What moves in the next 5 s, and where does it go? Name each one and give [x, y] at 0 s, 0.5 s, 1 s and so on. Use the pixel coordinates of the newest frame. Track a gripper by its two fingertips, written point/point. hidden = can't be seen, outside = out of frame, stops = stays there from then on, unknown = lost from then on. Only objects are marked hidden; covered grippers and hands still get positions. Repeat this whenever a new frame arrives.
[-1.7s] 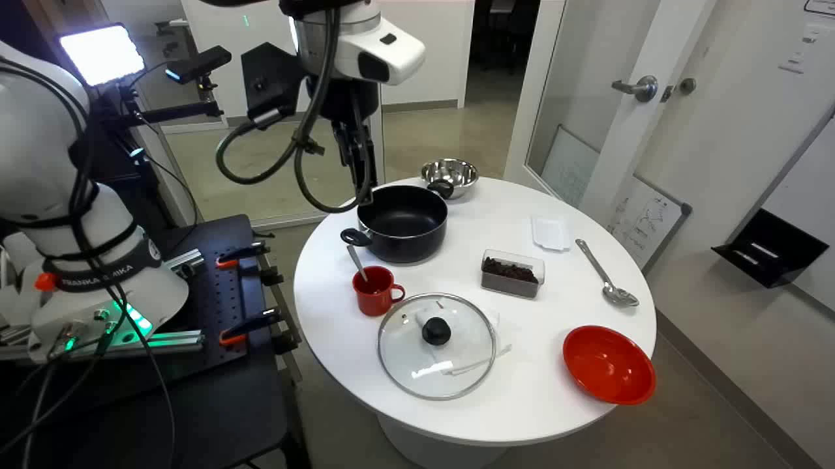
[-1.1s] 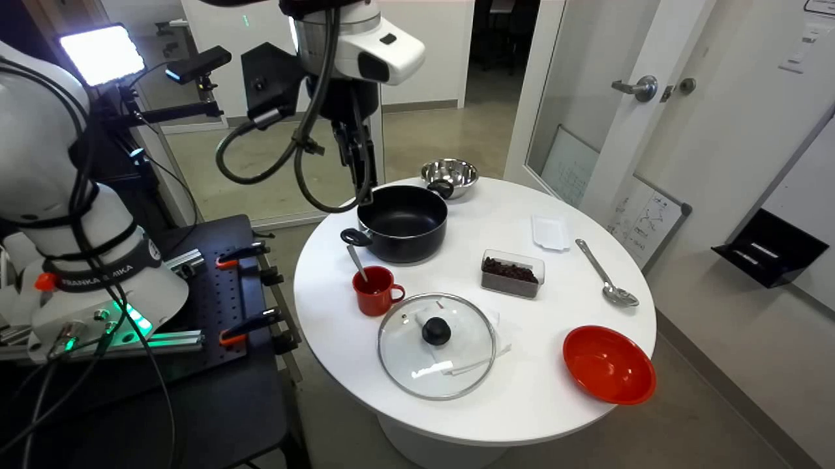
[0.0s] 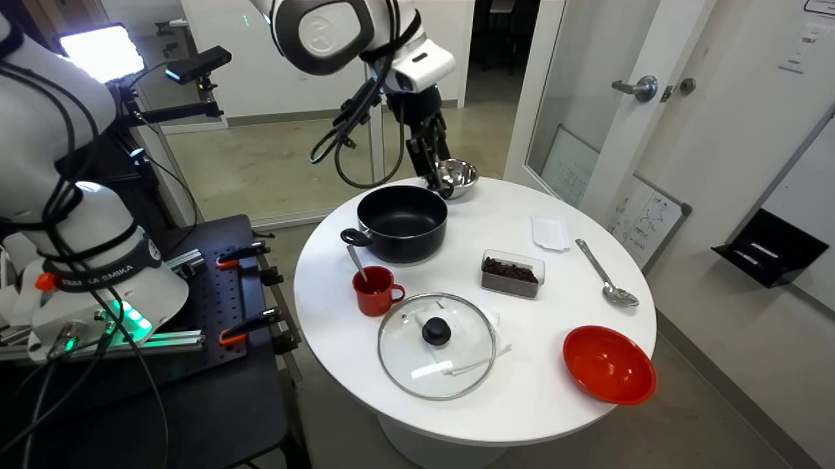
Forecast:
gripper: [440, 187]/[446, 159] [422, 189]/[439, 168] [406, 176]/[417, 152] [392, 153]/[393, 126] [420, 177]/[420, 151] [453, 213]/[453, 188] [454, 208]/[453, 183] [471, 220]/[474, 195] [480, 245]/[483, 222] [492, 277]/[496, 251] [507, 287]/[509, 261]

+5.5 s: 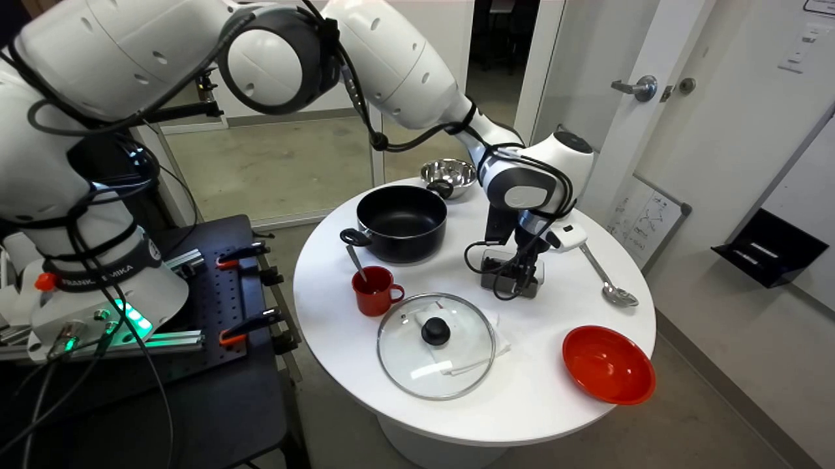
clear plastic container of dark beans: [513, 274] [513, 274] [513, 274] [513, 274] [513, 274] [512, 273] [511, 272] [522, 267] [532, 254] [534, 236] [517, 224]
gripper: [515, 292]/[516, 266] [517, 305]/[518, 279] [523, 303]/[523, 282] [533, 298]/[533, 284] [531, 302]/[533, 282] [528, 296]/[528, 292] [528, 291]/[528, 290] [538, 286]/[539, 285] [549, 270]/[549, 269] [552, 253]/[553, 253] [536, 241]/[536, 241]

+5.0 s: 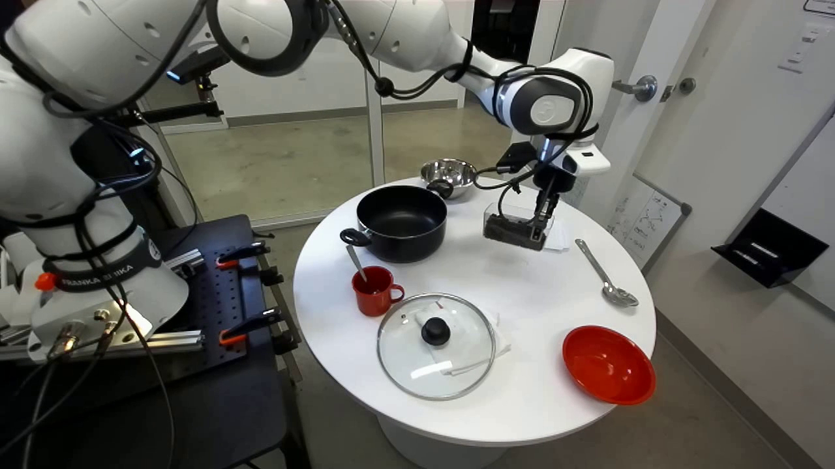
clear plastic container of dark beans: [517, 224] [511, 223] [508, 226] [490, 219] [458, 213] [425, 210] [408, 209] [398, 207] [404, 202] [413, 199] [422, 198]
gripper: [536, 241]/[536, 241] [529, 239]/[530, 238] [528, 242]/[528, 241] [512, 233]/[512, 232] [478, 224]/[478, 224] [446, 223]/[446, 223] [423, 215]/[423, 215] [419, 213]/[419, 213] [426, 208]/[426, 207] [437, 209]/[437, 209] [444, 210]/[444, 209]

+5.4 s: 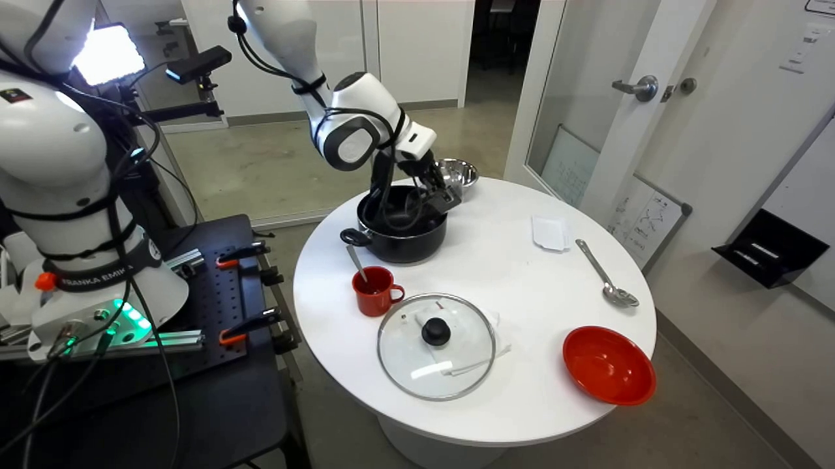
clear plastic container of dark beans: [429, 197] [443, 180] [428, 204] [423, 207] [421, 210] [417, 212] [404, 210] [402, 197] [398, 201] stops
gripper: [449, 199]/[449, 198] [462, 170]/[462, 169] [447, 202]/[447, 201] [442, 206]/[441, 205] [439, 212]/[439, 211] [436, 213]/[436, 212] [419, 211]/[419, 211] [417, 186]/[417, 186] [410, 191]/[410, 190] stops

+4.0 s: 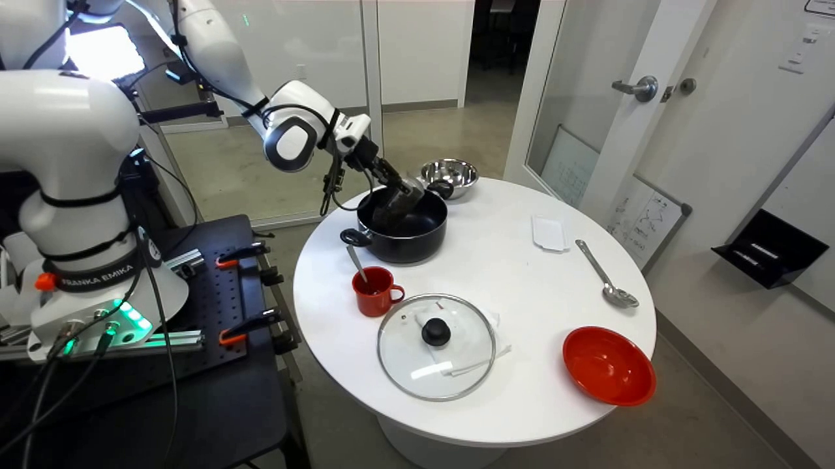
clear plastic container of dark beans: [398, 201] [398, 203] [398, 205] [399, 207] [402, 199] [405, 189] [409, 184] [411, 178] [409, 174] [408, 170] [406, 166]
gripper: [410, 191]/[410, 190] [409, 195]/[409, 195] [407, 191]/[406, 191] [408, 191]/[408, 191] [409, 186]/[409, 185] [411, 175]/[411, 174] [414, 168]/[414, 168] [416, 162]/[416, 162] [415, 157]/[415, 157] [413, 153]/[413, 152] [411, 147]/[411, 147]

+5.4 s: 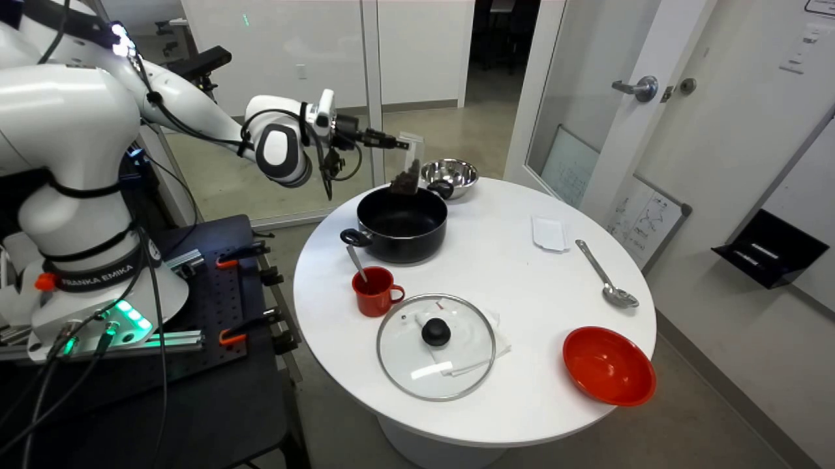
clear plastic container of dark beans: [406, 163] [405, 156] [404, 154] [404, 154] [404, 152] [413, 135] [417, 130] [421, 125] [420, 124] [394, 142] [370, 158]
gripper: [409, 145]/[409, 145] [408, 138]/[408, 138] [406, 134]/[406, 134] [406, 135]/[406, 135] [407, 134]/[407, 134] [414, 115]/[414, 115] [416, 103]/[416, 103] [430, 106]/[430, 106] [438, 124]/[438, 123] [419, 156]/[419, 155] [387, 162]/[387, 161]

